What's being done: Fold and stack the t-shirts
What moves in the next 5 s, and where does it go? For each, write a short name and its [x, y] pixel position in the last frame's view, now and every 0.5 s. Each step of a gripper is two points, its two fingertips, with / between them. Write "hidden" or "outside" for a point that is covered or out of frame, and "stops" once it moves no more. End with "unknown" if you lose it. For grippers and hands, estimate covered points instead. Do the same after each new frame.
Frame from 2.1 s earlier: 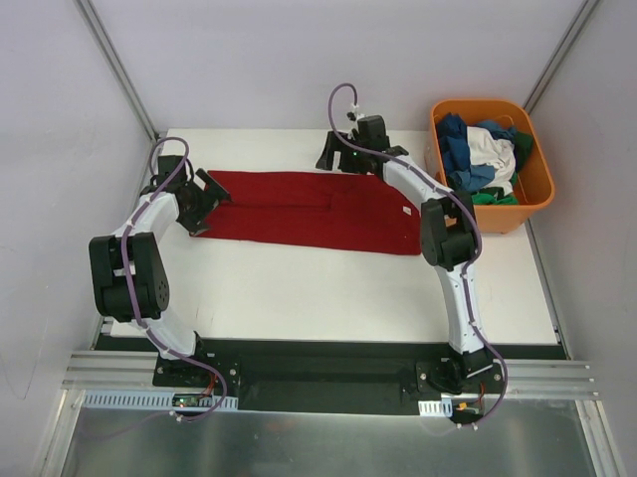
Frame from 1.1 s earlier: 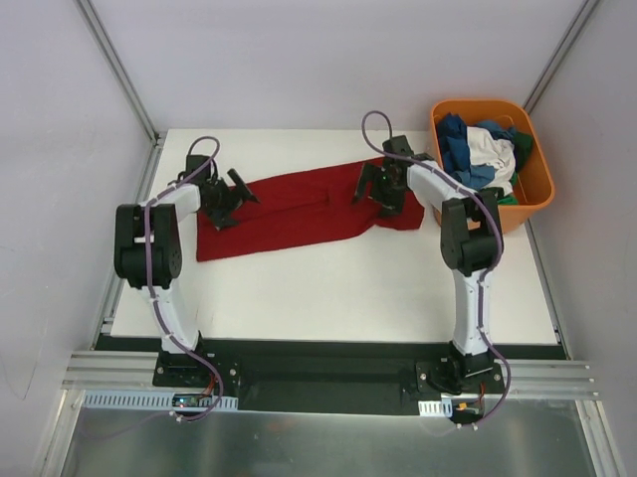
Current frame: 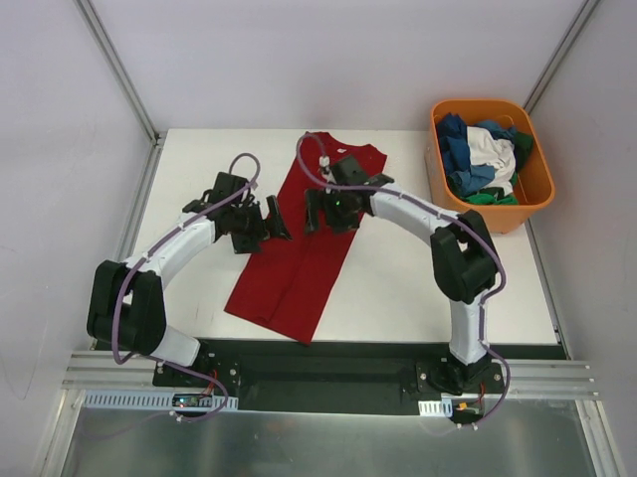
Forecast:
red t-shirt: [310, 235] [315, 230] [336, 225] [336, 225] [336, 225] [337, 226] [337, 231] [340, 222] [341, 202] [341, 198] [341, 197]
robot's left gripper: [261, 248]/[290, 238] [244, 258]/[272, 243] [264, 280]/[292, 268] [281, 308]/[290, 305] [288, 313]/[289, 313] [290, 313]/[290, 313] [289, 315]/[290, 314] [302, 284]/[303, 284] [304, 212]/[304, 212] [305, 196]/[306, 196] [305, 192]/[305, 192]
robot's right gripper: [307, 232]/[334, 231] [317, 234]/[343, 238] [343, 224]/[370, 225] [355, 273]/[383, 273] [364, 289]/[393, 289] [367, 321]/[385, 319] [371, 326]/[371, 326] [372, 297]/[372, 297] [380, 235]/[380, 235] [382, 211]/[382, 211] [382, 208]/[383, 208]

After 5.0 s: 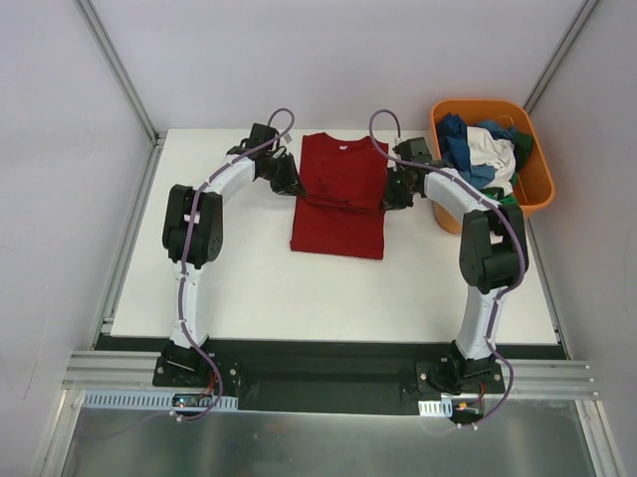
red t-shirt: [341, 197] [341, 197] [341, 197] [341, 197] [341, 197] [339, 219] [337, 236] [337, 233] [340, 227] stops
robot's left gripper: [304, 193]/[306, 193] [287, 198]/[312, 188] [273, 248]/[299, 236] [294, 248]/[295, 247] [295, 248]/[296, 248] [288, 277]/[289, 277] [280, 246]/[280, 246] [292, 194]/[293, 194] [303, 181]/[304, 181] [295, 186]/[316, 179] [285, 211]/[312, 204]
robot's right gripper: [381, 208]/[382, 208] [364, 206]/[390, 212] [352, 248]/[379, 252] [362, 257]/[390, 264] [372, 256]/[379, 259] [373, 283]/[373, 283] [379, 273]/[379, 273] [389, 231]/[389, 231] [393, 215]/[393, 215] [385, 201]/[400, 208] [378, 210]/[403, 215]

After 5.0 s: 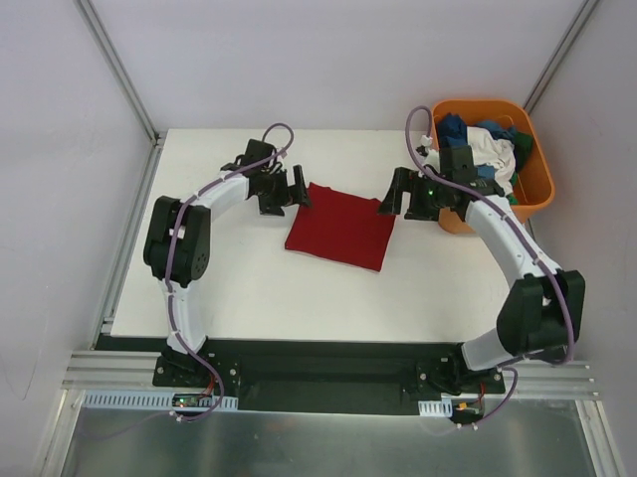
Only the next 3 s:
red t-shirt: [340, 227] [341, 228] [292, 253] [237, 267] [203, 267] [189, 269] [185, 269]
robot's left gripper: [285, 213]/[312, 206] [306, 228]/[307, 228] [252, 264]/[253, 264] [190, 261]/[191, 261] [153, 264]/[155, 264] [129, 269]/[135, 270] [144, 222]/[183, 214]
robot's right gripper: [379, 211]/[405, 216] [386, 222]/[413, 224] [394, 219]/[420, 223] [402, 213]/[427, 219] [410, 212]/[434, 220] [421, 210]/[445, 220] [428, 210]/[454, 220]

